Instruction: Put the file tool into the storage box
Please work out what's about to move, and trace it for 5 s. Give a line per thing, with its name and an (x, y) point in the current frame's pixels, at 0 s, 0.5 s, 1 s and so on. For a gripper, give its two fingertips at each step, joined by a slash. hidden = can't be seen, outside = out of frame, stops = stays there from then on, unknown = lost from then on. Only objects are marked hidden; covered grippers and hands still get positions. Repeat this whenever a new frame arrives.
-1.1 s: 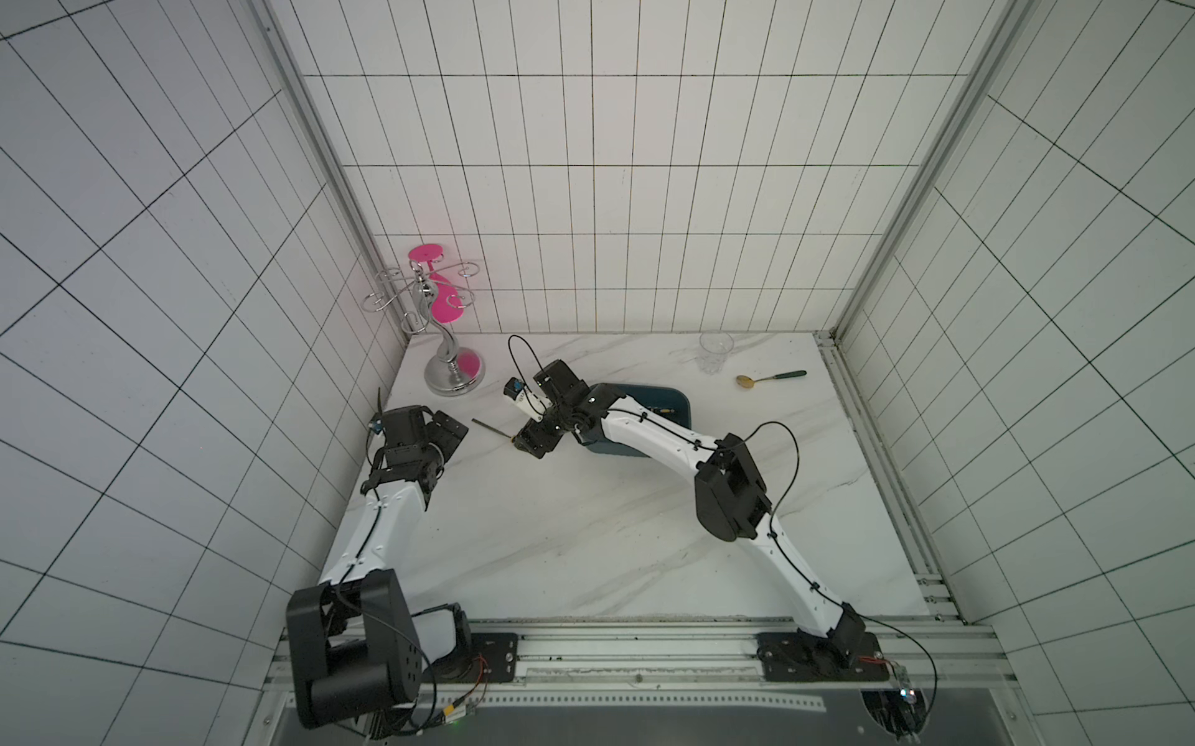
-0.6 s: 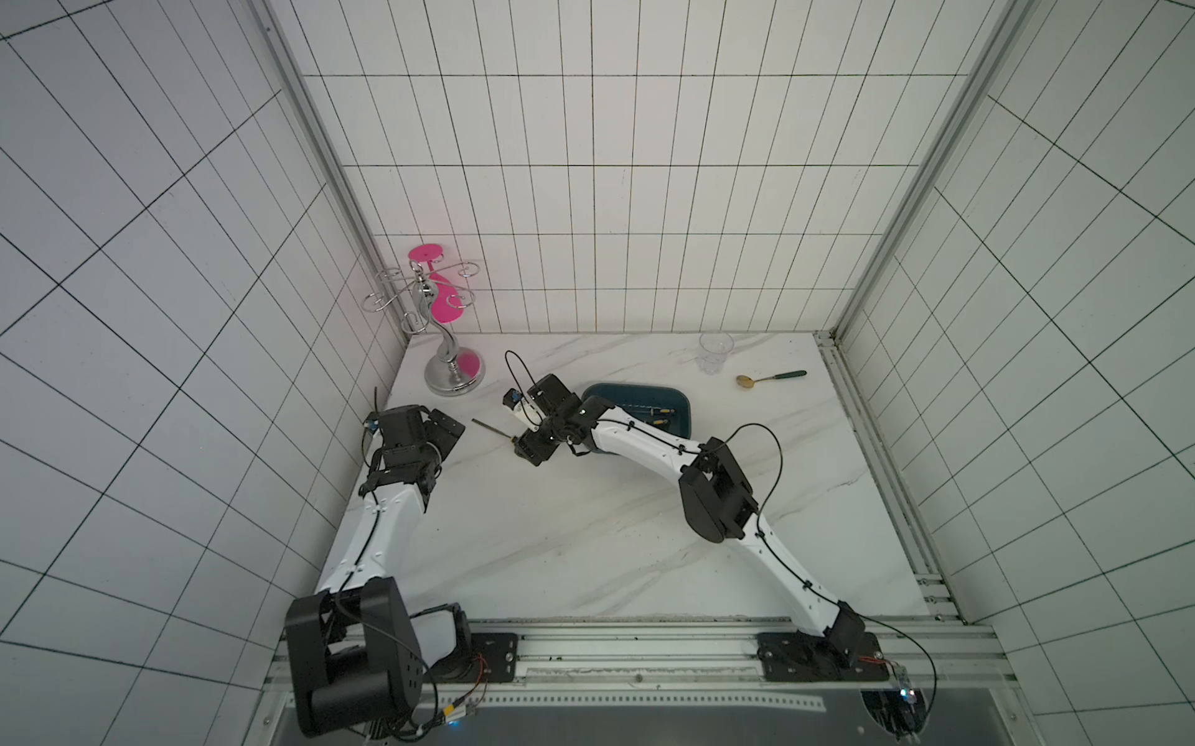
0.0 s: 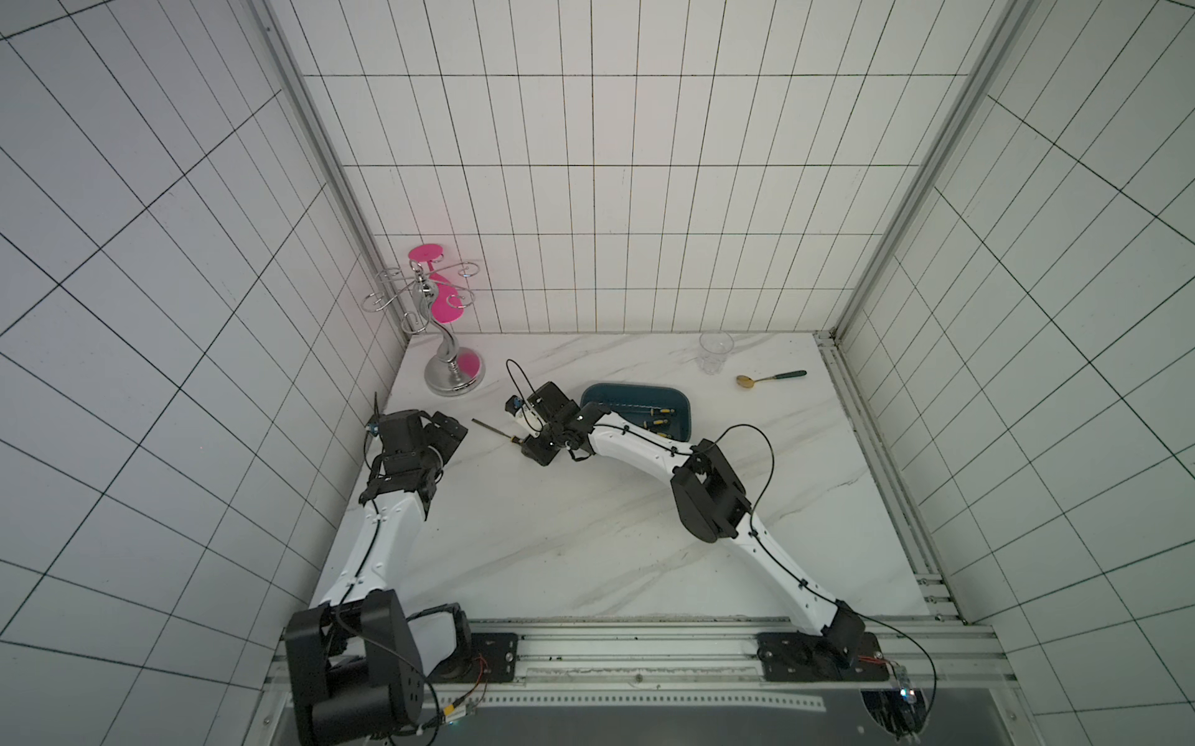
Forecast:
file with black and yellow handle: (508, 436) (508, 436) (512, 429) (523, 409) (573, 412) (618, 413) (634, 422) (627, 438) stops
robot's left gripper: (429, 459)/(454, 421) (433, 464)/(458, 427) (429, 457)/(454, 420) (427, 456)/(453, 419) (426, 446)/(452, 409) (432, 451)/(458, 414) (435, 452)/(461, 415) (437, 451)/(464, 415) (463, 420)/(499, 394) (453, 421)/(496, 403) (434, 430)/(480, 414)
robot's right gripper: (523, 453)/(534, 440) (524, 449)/(530, 441) (527, 441)/(531, 435) (536, 424)/(541, 417) (593, 420)/(598, 413) (640, 430)/(644, 424) (658, 431)/(662, 425) (648, 440)/(672, 407) (680, 390)/(720, 366) (765, 400)/(817, 399) (801, 419)/(854, 428)

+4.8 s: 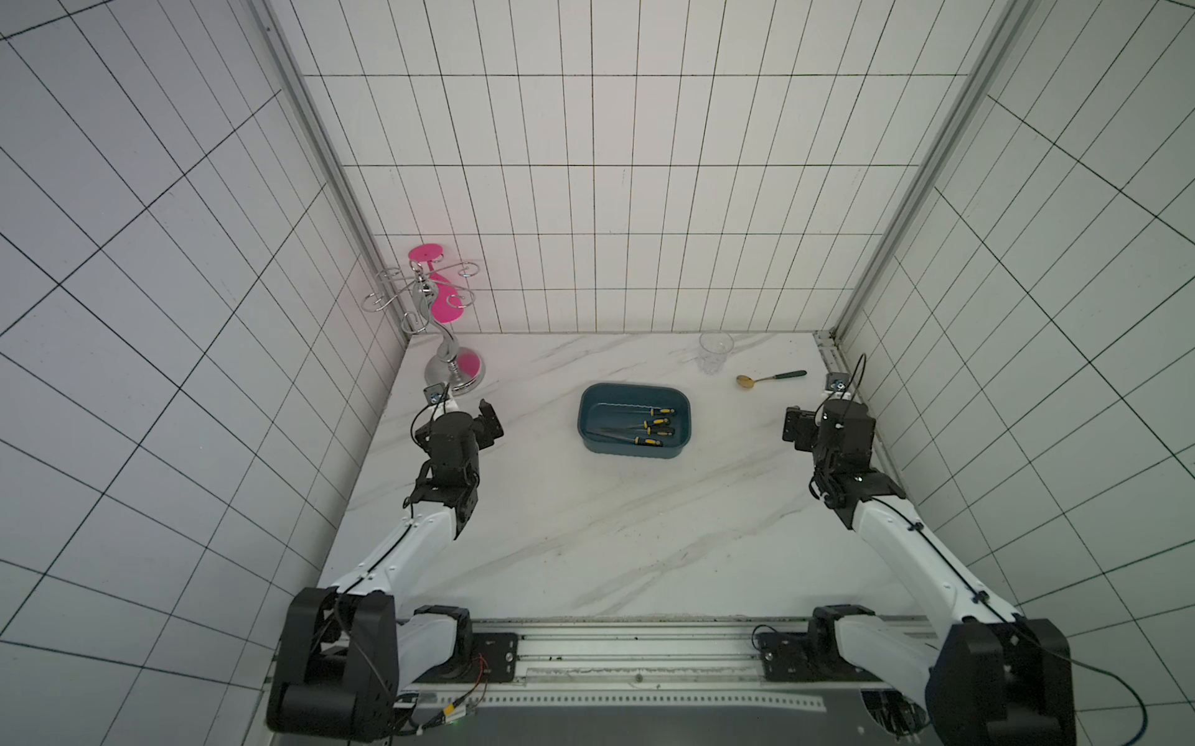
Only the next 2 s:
robot's right gripper: (798, 409)/(852, 416) (809, 420)/(860, 432) (800, 427)/(848, 440) (787, 432)/(833, 443) (787, 432)/(832, 443)

